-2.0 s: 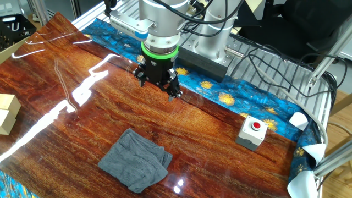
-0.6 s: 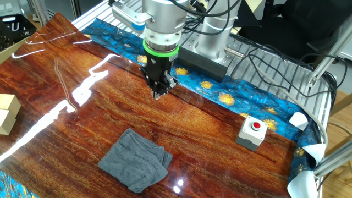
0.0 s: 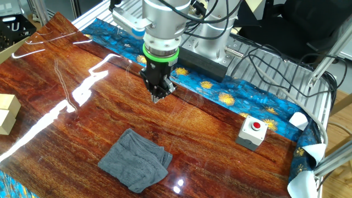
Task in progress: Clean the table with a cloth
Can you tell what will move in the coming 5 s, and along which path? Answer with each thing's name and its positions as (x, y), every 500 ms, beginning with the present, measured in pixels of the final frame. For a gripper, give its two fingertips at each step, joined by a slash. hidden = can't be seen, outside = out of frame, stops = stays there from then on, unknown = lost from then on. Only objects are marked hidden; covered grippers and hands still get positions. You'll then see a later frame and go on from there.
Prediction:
gripper: (156, 100)/(156, 100) (154, 109)/(154, 109) (150, 117)/(150, 117) (147, 122)/(147, 122) (142, 130)/(142, 130) (142, 133)/(142, 133) stops

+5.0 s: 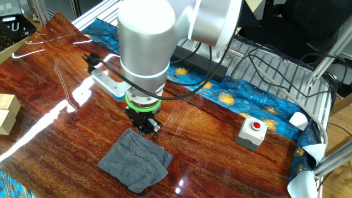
gripper: (142, 133)/(142, 133) (144, 141)/(140, 137) (147, 156)/(131, 142) (144, 168)/(124, 150) (140, 172)/(123, 156) (144, 175)/(122, 155) (142, 174)/(125, 159) (140, 170)/(128, 161) stops

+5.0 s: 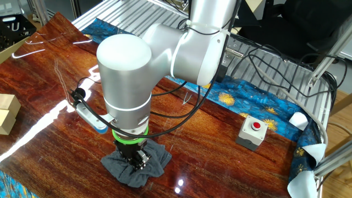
grey cloth: (136, 161) (136, 161) (127, 144) (121, 140) (119, 140) (119, 143) (123, 147) (134, 152) (146, 156) (158, 158) (165, 160)
black plastic basket: (13, 30) (13, 30) (13, 30) (13, 29) (12, 29) (12, 29) (12, 29) (9, 29) (6, 29) (2, 32) hidden
gripper: (139, 170)/(129, 161) (139, 170)/(129, 161) (128, 157)/(123, 153) (121, 143)/(118, 141) (120, 144)/(116, 142) (119, 149)/(116, 147) (123, 153)/(119, 150) (132, 156)/(128, 153) (144, 159)/(141, 156) (157, 162)/(155, 160) (166, 164)/(164, 161)

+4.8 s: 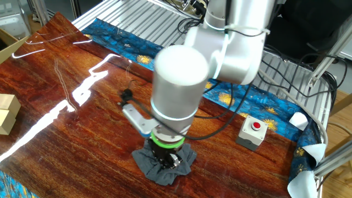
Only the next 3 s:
gripper: (163, 165)/(161, 162) (167, 164)/(164, 161) (167, 163)/(165, 160) (167, 164)/(165, 161) (171, 167)/(162, 155) (177, 167)/(157, 144) (171, 154)/(153, 137)

